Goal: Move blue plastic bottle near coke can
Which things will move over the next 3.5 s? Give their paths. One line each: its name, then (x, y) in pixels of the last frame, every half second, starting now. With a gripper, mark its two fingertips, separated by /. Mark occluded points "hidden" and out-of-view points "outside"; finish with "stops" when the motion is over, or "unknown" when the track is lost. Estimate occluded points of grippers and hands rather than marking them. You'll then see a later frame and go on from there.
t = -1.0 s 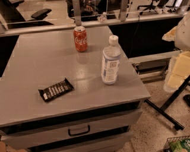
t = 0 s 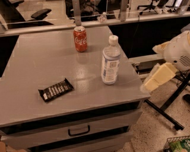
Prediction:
robot gripper: (142, 89)/(153, 49) (129, 84)/(146, 49) (123, 77)/(143, 44) (121, 77)/(141, 44) (115, 77)/(134, 44) (109, 77)/(127, 45) (107, 77)/(124, 46) (105, 80)/(121, 42)

